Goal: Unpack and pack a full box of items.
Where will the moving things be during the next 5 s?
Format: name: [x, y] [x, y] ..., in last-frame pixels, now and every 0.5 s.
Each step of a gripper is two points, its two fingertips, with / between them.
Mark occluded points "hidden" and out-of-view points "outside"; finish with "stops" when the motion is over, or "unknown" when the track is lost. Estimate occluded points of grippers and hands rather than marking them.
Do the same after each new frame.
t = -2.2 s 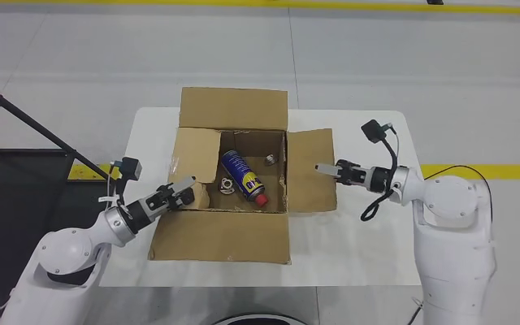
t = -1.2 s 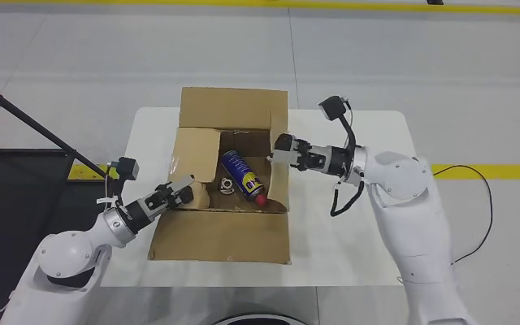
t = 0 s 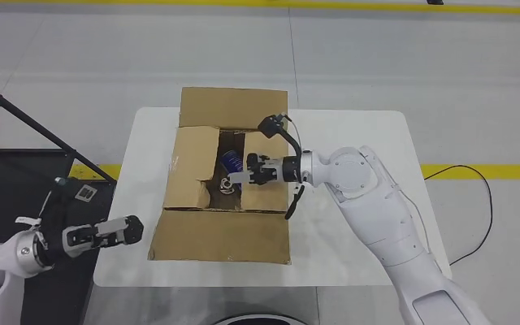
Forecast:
robot's left gripper: [141, 227]/[123, 221] [151, 250]/[136, 250] [158, 257]/[139, 257] [167, 241]/[139, 236] [174, 212]/[151, 195] [178, 191]/[156, 167] [180, 187]/[160, 164] [181, 190]/[165, 168] [182, 193]/[168, 173] [180, 186]/[167, 166] [178, 179]/[164, 159]
robot's right gripper: [228, 179]/[248, 162] [228, 182]/[249, 165] [233, 168]/[253, 149] [235, 165]/[257, 147] [264, 118]/[288, 121] [271, 104]/[297, 112] [267, 98]/[287, 108] [273, 93]/[282, 99] [282, 113]/[280, 111] [278, 134]/[275, 141] [272, 137]/[271, 150]

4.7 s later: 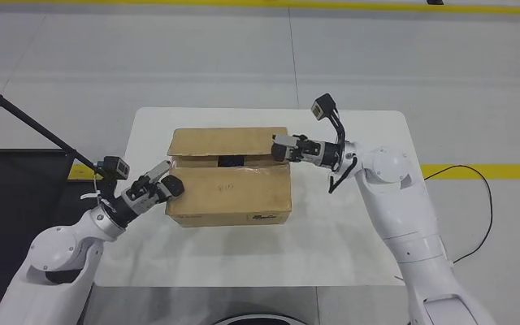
robot's left gripper: [180, 183]/[166, 162] [176, 176]/[161, 157] [166, 167]/[145, 148] [133, 154]/[102, 134] [111, 148]/[71, 129] [110, 149]/[71, 130] [119, 164]/[84, 145] [139, 213]/[111, 192] [155, 212]/[133, 187] [166, 199]/[146, 174] [168, 193]/[150, 167]
robot's right gripper: [274, 136]/[272, 148] [272, 138]/[271, 151] [266, 149]/[267, 160] stops

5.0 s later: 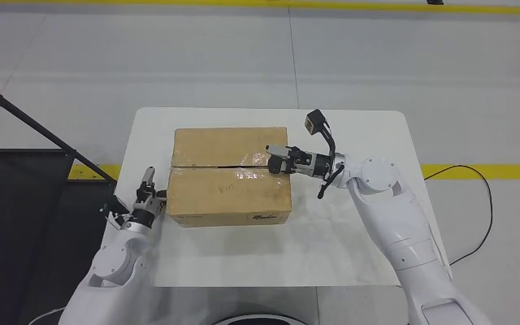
robot's left gripper: [168, 193]/[150, 167] [161, 183]/[140, 157] [130, 161]/[101, 138] [105, 140]/[64, 120] [83, 139]/[38, 126] [83, 126]/[41, 116] [108, 116]/[76, 106] [119, 112]/[89, 104] [148, 110]/[126, 103] [173, 107]/[157, 100] [195, 111]/[184, 104]
robot's right gripper: [267, 147]/[270, 162] [267, 147]/[270, 162] [267, 147]/[270, 162] [267, 147]/[270, 162] [267, 147]/[270, 162] [267, 147]/[270, 162] [266, 151]/[268, 165] [267, 146]/[270, 163] [268, 145]/[271, 162] [280, 139]/[280, 153] [292, 140]/[290, 154]

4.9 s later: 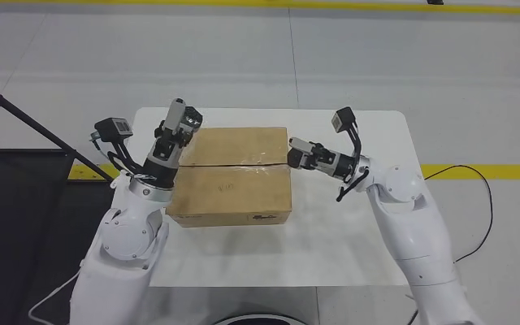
robot's left gripper: [191, 110]/[178, 103] [210, 116]/[201, 110] [222, 123]/[215, 118] [235, 125]/[230, 118] [238, 124]/[233, 115] [254, 126]/[253, 115] [266, 132]/[269, 121] [270, 127]/[274, 114] [270, 124]/[273, 111] [259, 115]/[255, 99] [252, 115]/[241, 98]
robot's right gripper: [291, 140]/[289, 154] [299, 143]/[296, 157] [301, 145]/[297, 160] [305, 148]/[300, 162] [309, 149]/[304, 164] [310, 148]/[304, 163] [315, 150]/[308, 165] [317, 150]/[311, 165] [315, 149]/[309, 157] [287, 161]/[288, 162] [258, 175]/[267, 174]

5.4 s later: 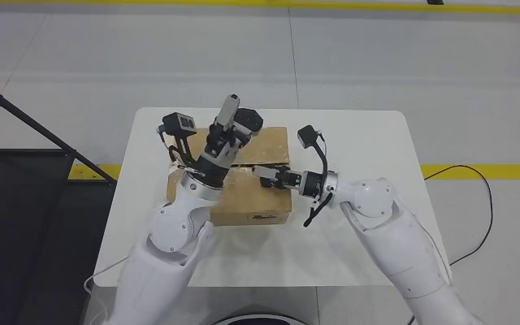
robot's left gripper: [253, 114]/[232, 98] [227, 92]/[180, 73] [108, 63]/outside [97, 116]/[23, 102] stops
robot's right gripper: [253, 169]/[262, 174] [253, 168]/[261, 173] [249, 173]/[266, 163] [246, 169]/[273, 152] [226, 209]/[255, 155] [221, 215]/[248, 158] [232, 195]/[260, 146] [235, 188]/[265, 141] [237, 187]/[269, 141] [242, 186]/[274, 141] [246, 184]/[278, 144]

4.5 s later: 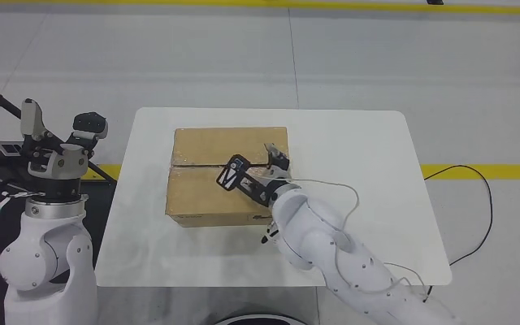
robot's right gripper: [242, 186]/[274, 141] [246, 184]/[278, 144] [251, 186]/[282, 150] [256, 182]/[280, 156] [259, 178]/[283, 154] [279, 171]/[322, 145] [281, 186]/[320, 151] [281, 192]/[310, 166] [283, 193]/[304, 174] [290, 186]/[302, 176] [285, 186]/[296, 176]

